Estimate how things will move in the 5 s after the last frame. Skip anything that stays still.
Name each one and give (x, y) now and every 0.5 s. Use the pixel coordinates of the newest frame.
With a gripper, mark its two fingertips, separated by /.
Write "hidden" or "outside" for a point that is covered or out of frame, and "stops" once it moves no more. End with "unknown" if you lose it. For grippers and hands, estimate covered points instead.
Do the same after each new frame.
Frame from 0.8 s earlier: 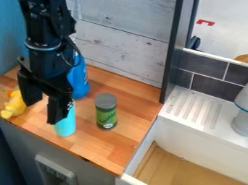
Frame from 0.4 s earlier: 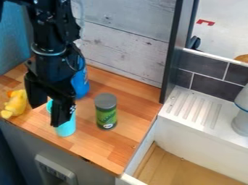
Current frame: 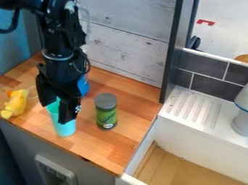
teal plastic cup: (62, 117) (62, 117) (62, 117) (59, 104) (53, 48) (32, 23) (30, 49) (31, 62) (30, 64) stops
black robot gripper: (49, 104)/(67, 122) (57, 107)/(72, 123) (60, 112)/(74, 127) (63, 109)/(66, 112) (58, 49)/(61, 53) (37, 25)/(40, 28) (34, 50)/(37, 52) (34, 62)/(37, 65) (32, 65)/(36, 68) (20, 60)/(31, 66) (5, 55)/(25, 63)

